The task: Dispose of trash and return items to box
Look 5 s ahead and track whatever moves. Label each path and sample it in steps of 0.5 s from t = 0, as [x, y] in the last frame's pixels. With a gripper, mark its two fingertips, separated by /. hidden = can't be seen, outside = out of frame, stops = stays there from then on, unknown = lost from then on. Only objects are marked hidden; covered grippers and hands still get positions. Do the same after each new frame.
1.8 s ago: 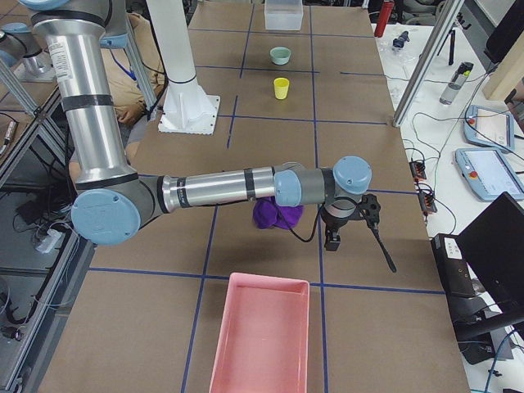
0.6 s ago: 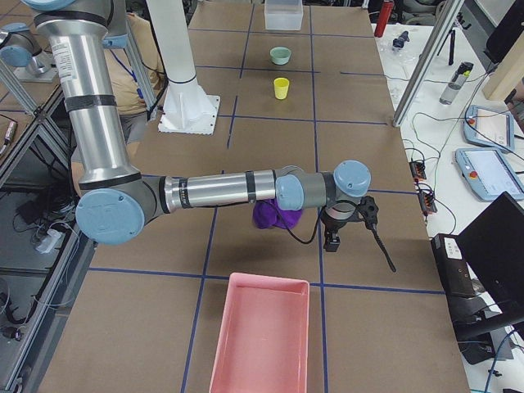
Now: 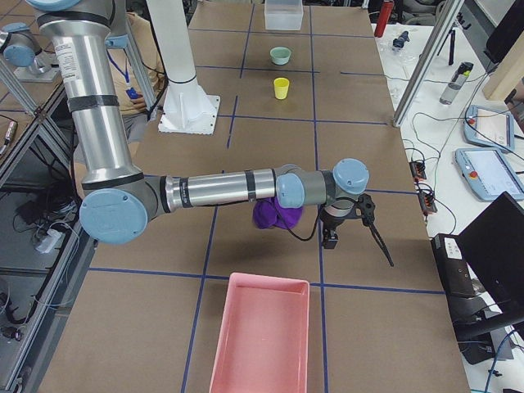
yellow cup: [281, 88] [281, 88] [281, 88] [281, 88] [281, 88] [281, 88] [279, 88] [283, 75] [293, 54] [290, 20] [286, 3]
robot's left gripper: outside [299, 8]/[295, 12] [288, 43]/[286, 48] [286, 64]/[285, 70] [283, 72]/[283, 78] [281, 78]/[280, 85] [277, 87]/[276, 91] [276, 86]/[276, 87] [292, 58]/[292, 58] [293, 22]/[293, 22] [287, 4]/[287, 4]

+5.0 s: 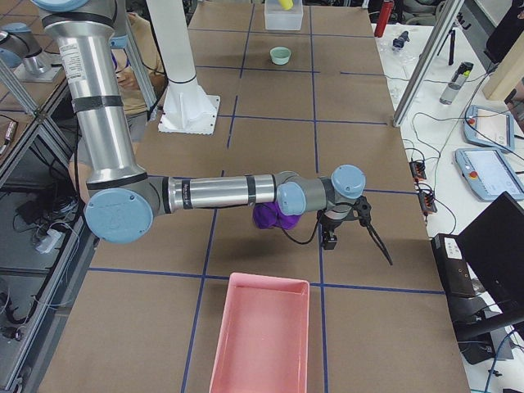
yellow cup: [286, 2] [285, 1] [287, 9] [287, 13] [287, 16] stops
purple cloth: [277, 212] [277, 212] [277, 212] [277, 212] [277, 212] [277, 212] [277, 212] [277, 212] [278, 213] [284, 219] [276, 271]
robot's left gripper: [287, 3]/[287, 4] outside [288, 7]/[288, 7] [286, 15]/[286, 16] [294, 4]/[292, 9] outside outside outside [300, 8]/[298, 12] [293, 26]/[292, 29] [292, 30]/[291, 33]
robot's right gripper: [320, 220]/[324, 245] [319, 221]/[323, 246] [318, 221]/[322, 246] [318, 219]/[322, 244] [318, 217]/[322, 242] [305, 196]/[307, 220] [291, 179]/[285, 199] [282, 187]/[276, 201] [274, 200]/[274, 201] [295, 207]/[295, 208] [293, 258]/[293, 259]

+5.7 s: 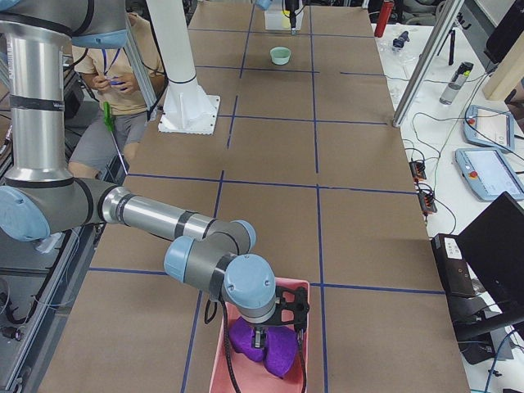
mint green bowl: [280, 56] [280, 56] [280, 56] [280, 56] [280, 55] [279, 54] hidden hidden hidden hidden [284, 7]
robot's left gripper: [293, 34]/[293, 38] [287, 43]/[288, 49] [281, 47]/[282, 54] [278, 51]/[279, 57] [278, 55]/[278, 57] [279, 54]/[279, 54] [286, 26]/[286, 26] outside outside outside outside
robot's right gripper: [265, 321]/[264, 327] [282, 292]/[281, 323] [307, 255]/[305, 285] [311, 234]/[308, 262] [310, 232]/[307, 260] [310, 231]/[307, 259] [309, 231]/[306, 259] [309, 231]/[306, 259] [310, 232]/[307, 259] [307, 232]/[304, 259] [310, 215]/[306, 242]

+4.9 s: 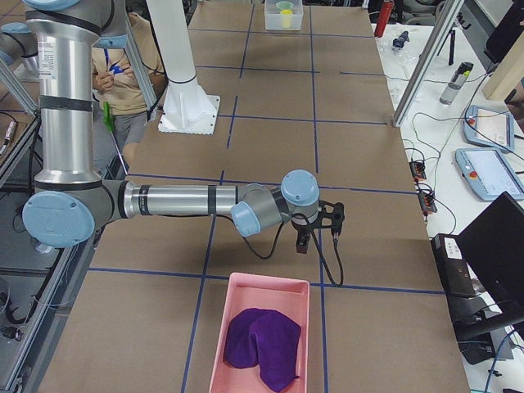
robot's left gripper: outside outside/[298, 3] [298, 12]/[296, 19] [296, 18]/[293, 24] [296, 10]/[292, 17] outside/[295, 2] outside/[292, 2] outside/[293, 3] stops
robot's right gripper: [309, 222]/[305, 249] [310, 206]/[307, 232] [308, 205]/[306, 231] [306, 206]/[304, 232] [302, 220]/[304, 246] [310, 228]/[314, 255] [310, 225]/[314, 253] [311, 224]/[315, 250] stops

